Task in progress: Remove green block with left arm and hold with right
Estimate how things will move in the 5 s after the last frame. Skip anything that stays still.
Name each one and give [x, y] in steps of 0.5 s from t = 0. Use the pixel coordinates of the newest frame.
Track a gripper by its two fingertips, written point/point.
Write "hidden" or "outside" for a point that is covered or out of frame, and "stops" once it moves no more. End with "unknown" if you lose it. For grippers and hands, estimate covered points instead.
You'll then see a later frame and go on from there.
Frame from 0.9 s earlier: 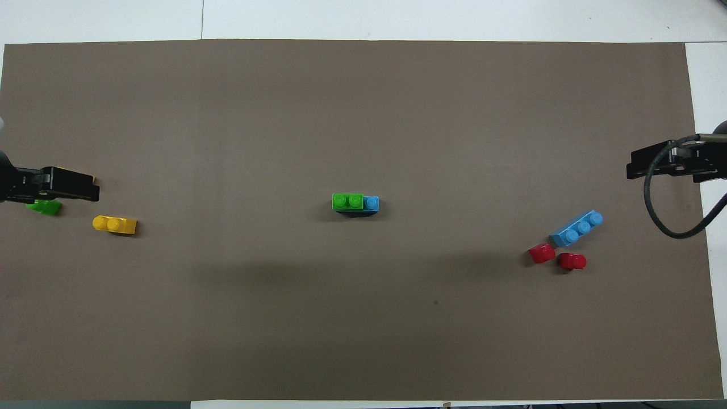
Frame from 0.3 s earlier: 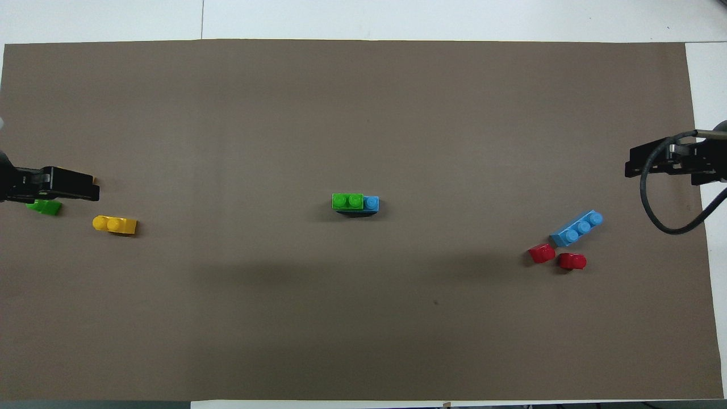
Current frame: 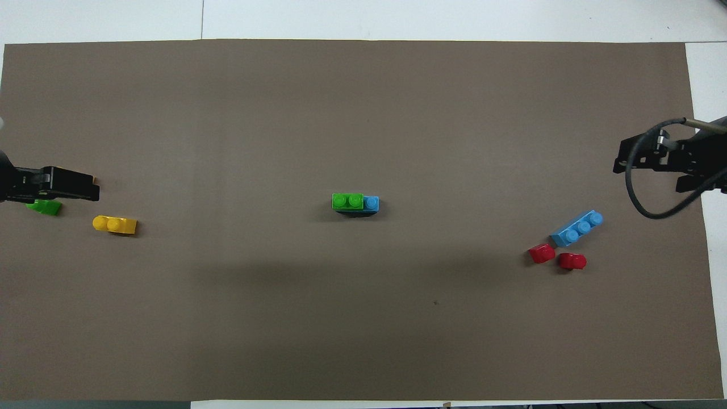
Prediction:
green block: [348, 202] [348, 202] [348, 202] [348, 202] [348, 202] [348, 202] [348, 202] hidden hidden [317, 187] [231, 174]
long blue block: [357, 206] [357, 206] [357, 206] [357, 206] [357, 206] [357, 206] [357, 206] [357, 206] [358, 202] [365, 197] [504, 175]
robot's left gripper: [91, 191]/[30, 194] [139, 181]/[83, 206] [248, 190]/[217, 236] [303, 190]/[298, 238] [315, 172]/[320, 218] [328, 177]/[334, 219] [338, 183]/[344, 224] [342, 187]/[346, 217] [342, 191]/[344, 206] [301, 179]/[303, 197] [227, 162]/[223, 180]
robot's right gripper: [646, 192]/[595, 158] [519, 201]/[499, 151] [441, 206]/[434, 162] [400, 213]/[397, 172] [375, 225]/[373, 186] [372, 212]/[372, 196] [372, 211]/[372, 197] [372, 211]/[372, 197] [372, 208]/[372, 193] [390, 198]/[389, 183] [525, 171]/[521, 156]

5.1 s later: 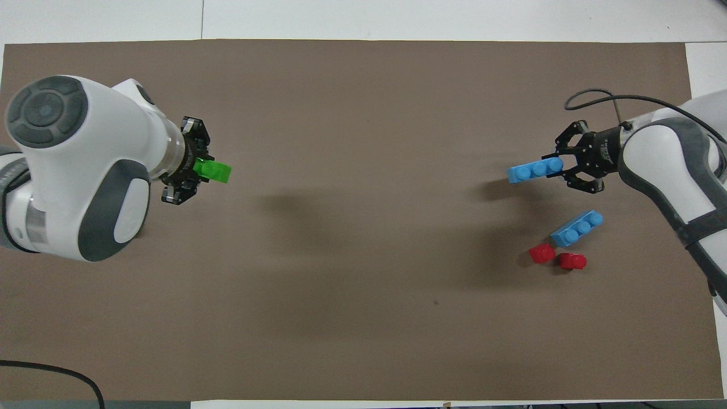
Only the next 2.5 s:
green block: [212, 170] [158, 167] [154, 160] [145, 157] stops
long blue block: [535, 170] [544, 188] [534, 189] stops
robot's left gripper: [210, 159]/[206, 176] [156, 153]/[150, 169] [151, 149]/[146, 163] [141, 145]/[135, 159] [146, 133]/[126, 163] [130, 122]/[95, 150]
robot's right gripper: [545, 173]/[541, 158] [556, 191]/[552, 177] [546, 191]/[543, 177] [590, 183]/[561, 153] [651, 179]/[599, 168] [688, 177]/[626, 174]

